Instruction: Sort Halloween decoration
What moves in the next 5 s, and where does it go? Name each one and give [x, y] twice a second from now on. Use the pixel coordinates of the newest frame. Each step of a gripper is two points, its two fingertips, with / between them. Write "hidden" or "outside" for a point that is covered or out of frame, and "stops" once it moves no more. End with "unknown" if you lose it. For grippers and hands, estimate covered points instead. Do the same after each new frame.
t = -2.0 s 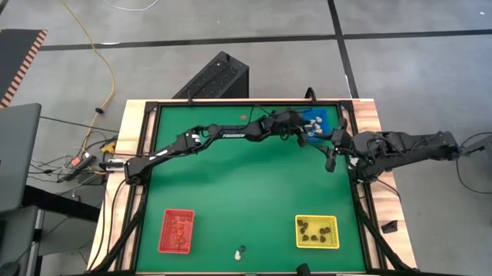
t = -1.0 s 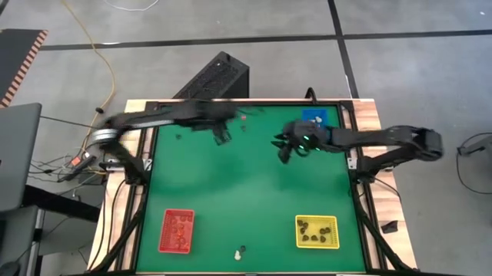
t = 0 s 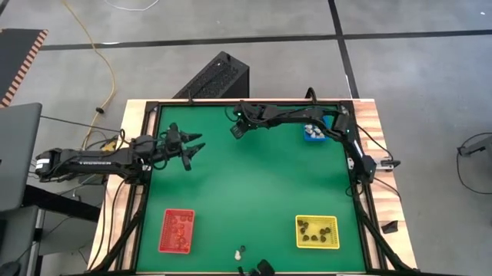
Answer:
white ghost decoration: [238, 255] [238, 255] [238, 255] [238, 255] [238, 255] [238, 255] [235, 255] [220, 255] stops
robot's left gripper: [202, 135]/[206, 143] [203, 138]/[206, 146] [203, 138]/[206, 146] [203, 137]/[206, 145] [203, 139]/[206, 147] [206, 149]/[207, 157] stops
robot's right gripper: [240, 126]/[245, 123] [243, 126]/[248, 123] [240, 119]/[245, 116] [240, 120]/[244, 116] [250, 178]/[251, 172] [251, 245]/[247, 238] [241, 259]/[236, 253] [242, 255]/[238, 248] [244, 253]/[241, 247] [254, 246]/[252, 240] [302, 247]/[302, 240]

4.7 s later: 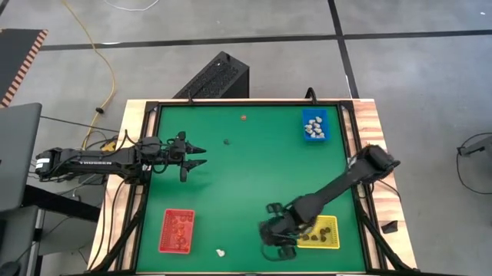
robot's right gripper: [271, 243]/[270, 237] [314, 239]/[314, 232] [306, 238]/[308, 225] [234, 252]/[232, 237] [217, 262]/[214, 248] [219, 260]/[217, 247] [222, 256]/[221, 251] [264, 192]/[264, 186] [308, 125]/[311, 120] [312, 124]/[318, 119] [303, 125]/[310, 119]

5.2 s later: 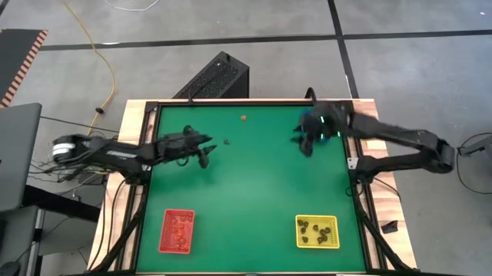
small black decoration: [226, 142] [226, 142] [232, 145] [238, 148] [274, 183] [311, 221] [321, 232] stops
robot's left gripper: [212, 140]/[216, 146] [228, 135]/[232, 140] [226, 140]/[230, 145] [224, 142]/[226, 145] [276, 181]/[276, 185] [320, 227]/[319, 232] [324, 222]/[322, 239] [272, 163]/[274, 177] [186, 133]/[198, 134] [172, 131]/[184, 130] [173, 134]/[184, 133]
robot's right gripper: [291, 136]/[295, 128] [287, 155]/[288, 145] [288, 156]/[289, 147] [288, 156]/[289, 147] [291, 153]/[292, 144] [301, 155]/[302, 146] [304, 159]/[305, 150] [306, 161]/[306, 153] [306, 163]/[306, 154] [303, 169]/[302, 161] [299, 171]/[298, 162]

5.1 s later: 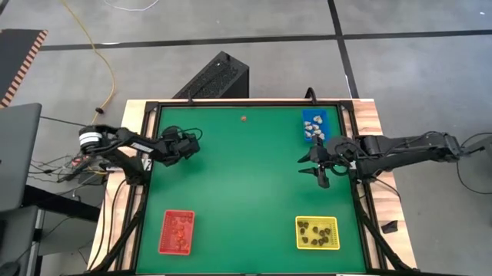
small black decoration: hidden hidden [231, 151] [276, 196] hidden [305, 229] stops
robot's left gripper: [173, 134]/[184, 133] [175, 136]/[182, 135] [195, 138]/[197, 138] [275, 198]/[276, 201] [323, 234]/[322, 237] [320, 213]/[319, 229] [277, 151]/[281, 162] [246, 120]/[255, 124] [247, 120]/[256, 124] [239, 113]/[248, 115] [238, 111]/[247, 113]

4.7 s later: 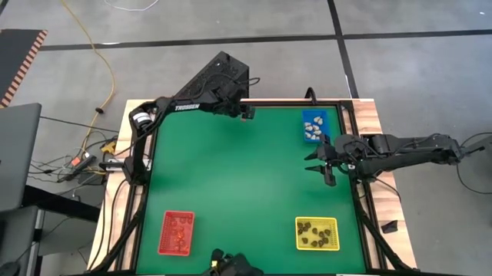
robot's left gripper: [241, 112]/[249, 114] [239, 115]/[248, 118] [240, 118]/[249, 121] [241, 118]/[250, 121] [243, 118]/[249, 120] [244, 119]/[249, 121] [245, 121]/[250, 122] [246, 121]/[249, 122] [246, 122]/[249, 123] [230, 140]/[232, 143] [196, 206]/[199, 210]
robot's right gripper: [305, 168]/[305, 159] [303, 167]/[302, 158] [303, 170]/[303, 161] [304, 170]/[303, 161] [304, 170]/[303, 161] [304, 170]/[303, 161] [304, 170]/[304, 161] [304, 170]/[304, 161] [304, 170]/[304, 161] [304, 170]/[304, 162] [296, 181]/[294, 172]

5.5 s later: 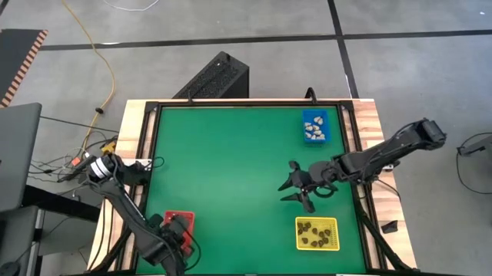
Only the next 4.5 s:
robot's left gripper: [173, 230]/[176, 234] [181, 219]/[188, 228] [230, 181]/[233, 190] [222, 155]/[224, 162] [201, 154]/[201, 157] [192, 151]/[193, 154] stops
robot's right gripper: [281, 199]/[279, 190] [280, 202]/[277, 193] [297, 188]/[293, 179] [300, 166]/[300, 164] [303, 157]/[303, 157] [306, 156]/[306, 155] stops

